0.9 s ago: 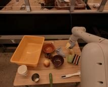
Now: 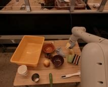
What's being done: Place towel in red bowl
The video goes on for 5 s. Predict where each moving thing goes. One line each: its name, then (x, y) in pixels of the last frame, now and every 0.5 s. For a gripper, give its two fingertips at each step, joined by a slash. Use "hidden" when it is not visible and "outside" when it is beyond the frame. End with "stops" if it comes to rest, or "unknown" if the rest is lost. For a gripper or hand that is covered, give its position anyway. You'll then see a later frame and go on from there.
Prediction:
light blue-gray towel: (60, 52) (60, 52) (60, 52) (60, 52) (60, 52) (60, 52) (60, 52) (61, 52) (62, 52) (63, 49) (62, 44)
robot's right gripper: (66, 48)/(71, 42) (66, 48)/(71, 42) (66, 48)/(71, 42) (65, 47)/(70, 41) (59, 47)/(63, 40) (57, 51)/(62, 45) (57, 50)/(61, 45) (56, 52)/(60, 46) (57, 51)/(58, 49) (59, 45)/(60, 45) (58, 38)/(58, 38)

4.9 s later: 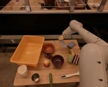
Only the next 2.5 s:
light blue-gray towel: (63, 43) (58, 44) (53, 45) (50, 47) (50, 48) (50, 48)
robot's right gripper: (59, 39)/(59, 39) (52, 37)/(52, 37) (48, 40)/(48, 40) (45, 43)/(47, 41) (44, 47)/(48, 41) (45, 47)/(49, 41)

